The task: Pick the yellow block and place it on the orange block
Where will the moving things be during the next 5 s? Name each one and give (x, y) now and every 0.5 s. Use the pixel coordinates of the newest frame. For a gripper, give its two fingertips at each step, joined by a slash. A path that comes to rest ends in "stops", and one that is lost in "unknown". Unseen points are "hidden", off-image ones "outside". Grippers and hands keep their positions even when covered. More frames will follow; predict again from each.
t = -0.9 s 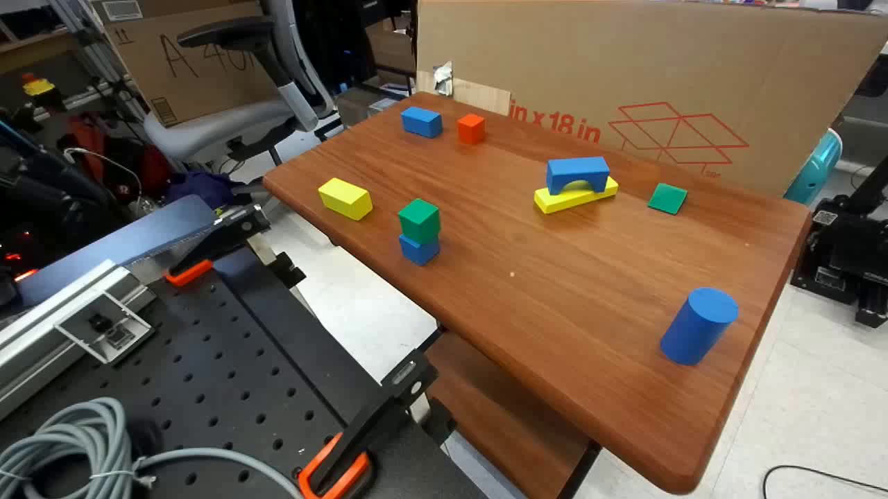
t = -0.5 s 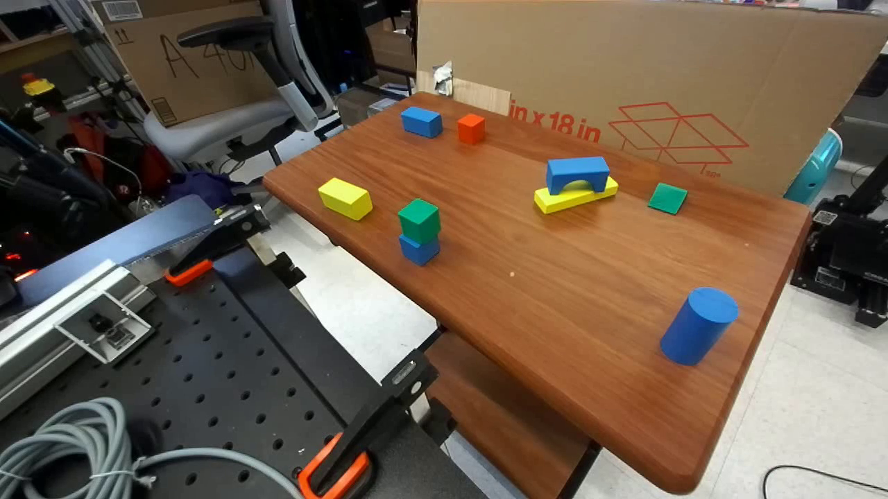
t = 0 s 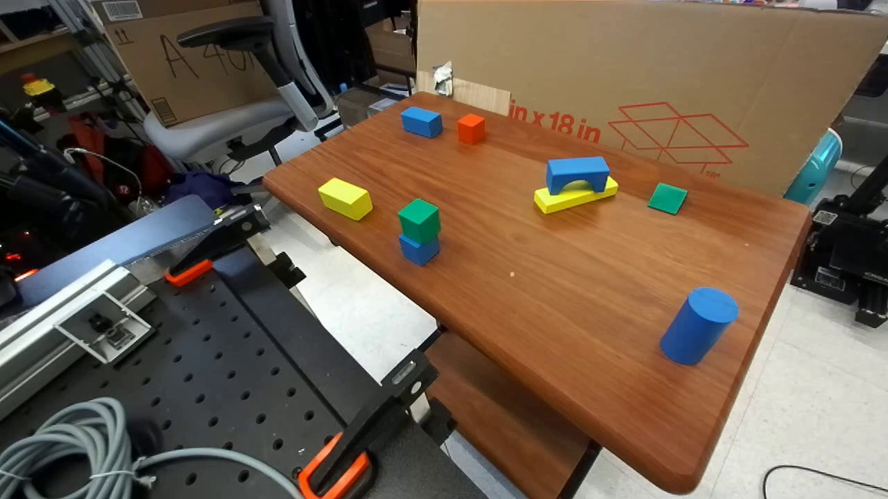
black robot gripper: outside outside outside (287, 115)/(350, 118) (296, 135)/(355, 144) (304, 156)/(361, 172) (306, 161)/(361, 180) (308, 166)/(361, 189) (314, 172)/(361, 197) (322, 181)/(363, 204) (330, 175)/(368, 197)

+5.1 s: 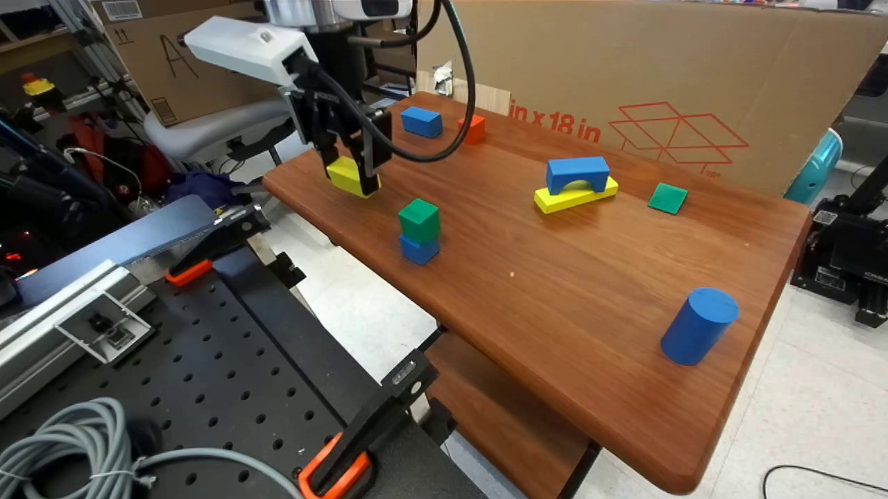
short yellow rectangular block: (352, 176) (384, 100) (417, 59) (438, 65) (454, 82) (463, 96) (466, 104) (469, 112) stops
black robot gripper: (332, 169)/(370, 191) (364, 92)/(404, 113) (398, 53)/(439, 72) (418, 59)/(457, 77) (435, 77)/(471, 95) (445, 90)/(480, 108) (448, 98)/(482, 116) (449, 103)/(483, 121) (424, 74)/(468, 87) (399, 45)/(452, 54) (384, 28)/(443, 33)

